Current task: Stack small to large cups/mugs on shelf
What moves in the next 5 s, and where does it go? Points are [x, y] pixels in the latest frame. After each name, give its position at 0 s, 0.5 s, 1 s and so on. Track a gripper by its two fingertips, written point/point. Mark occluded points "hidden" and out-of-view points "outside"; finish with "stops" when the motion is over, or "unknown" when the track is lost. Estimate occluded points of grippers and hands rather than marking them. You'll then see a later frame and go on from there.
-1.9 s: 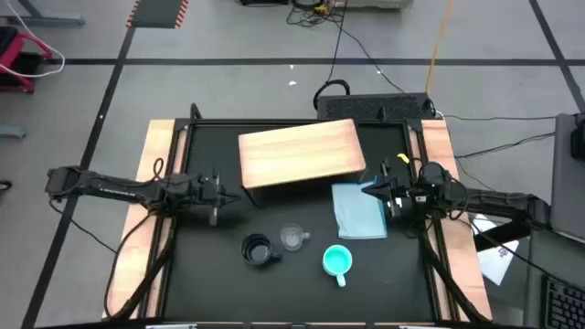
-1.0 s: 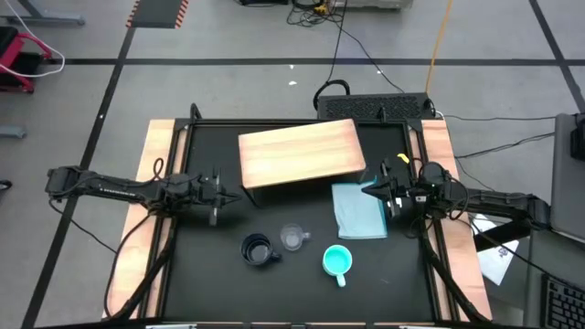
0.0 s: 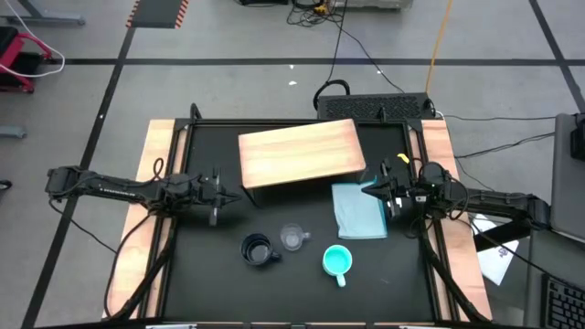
left gripper: [241, 196]/[241, 198] [241, 196]/[241, 198] [241, 196]/[241, 198] [241, 196]/[241, 198] [241, 196]/[241, 198] [241, 196]/[241, 198] [241, 200]/[241, 202] [240, 198]/[240, 200] [239, 203]/[239, 204] [245, 220]/[244, 223] [255, 231]/[254, 234]

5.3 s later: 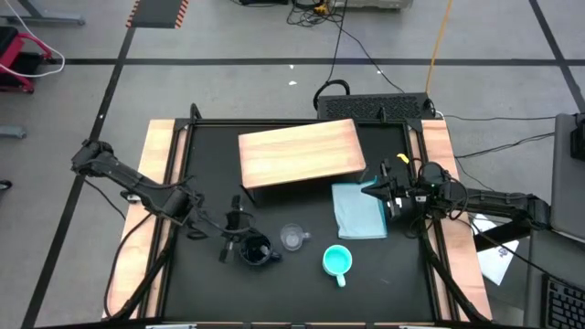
left gripper: [261, 233]/[261, 236] [267, 239]/[264, 244] [265, 239]/[259, 250] [264, 238]/[257, 250] [263, 238]/[257, 250] [263, 237]/[257, 250] [262, 237]/[256, 250] [261, 237]/[256, 249] [259, 240]/[256, 248] [258, 242]/[257, 246] [258, 240]/[257, 243]

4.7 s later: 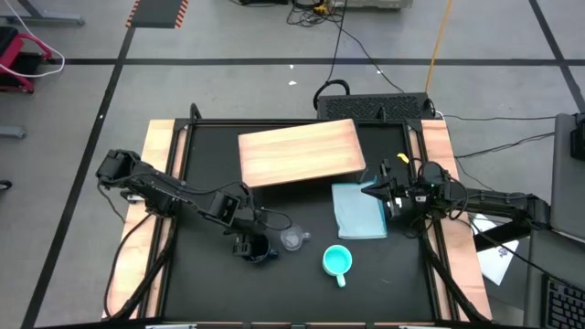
dark navy mug: [256, 248] [255, 245] [253, 245] [255, 236] [254, 227] [251, 218] [249, 210] [253, 193] [258, 176] [260, 162] [259, 155]
left gripper: [258, 242]/[257, 245] [258, 239]/[257, 242] [256, 239]/[255, 242] [260, 229]/[259, 232] [258, 217]/[257, 220] [254, 204]/[253, 208] [250, 192]/[250, 196] [256, 179]/[255, 182] [262, 165]/[260, 168] [264, 155]/[262, 157] [261, 150]/[260, 153]

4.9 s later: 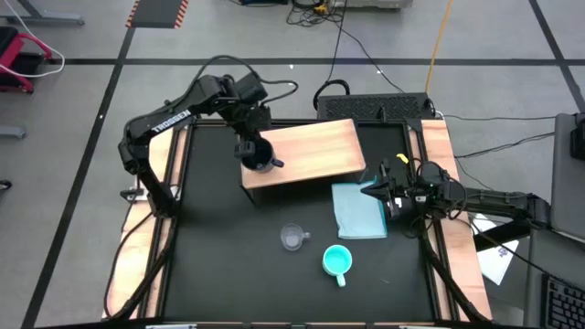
left gripper: [261, 150]/[261, 153] [260, 149]/[259, 152] [259, 149]/[258, 152] [259, 151]/[258, 153] [260, 151]/[259, 155] [256, 146]/[259, 155] [254, 141]/[259, 153] [249, 134]/[257, 144] [241, 133]/[249, 143] [235, 153]/[237, 162] [242, 190]/[241, 194]

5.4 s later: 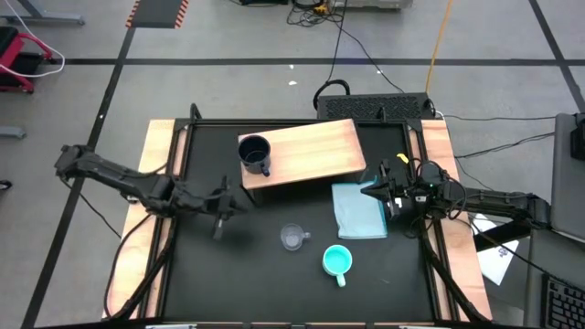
right gripper: [360, 190]/[360, 192] [360, 190]/[360, 192] [360, 190]/[360, 192] [360, 190]/[360, 192] [361, 192]/[361, 194] [368, 203]/[368, 205] [367, 218]/[368, 220] [360, 234]/[362, 235] [353, 238]/[355, 240] [347, 240]/[348, 241] [340, 241]/[342, 243]

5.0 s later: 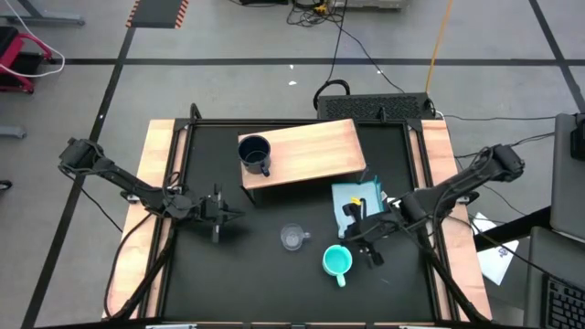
right gripper: [340, 241]/[342, 243] [333, 244]/[337, 248] [326, 241]/[338, 251] [321, 245]/[336, 255] [321, 246]/[337, 257] [321, 247]/[337, 257] [320, 247]/[336, 256] [319, 247]/[335, 256] [321, 248]/[334, 255] [325, 250]/[334, 254] [332, 245]/[337, 248]

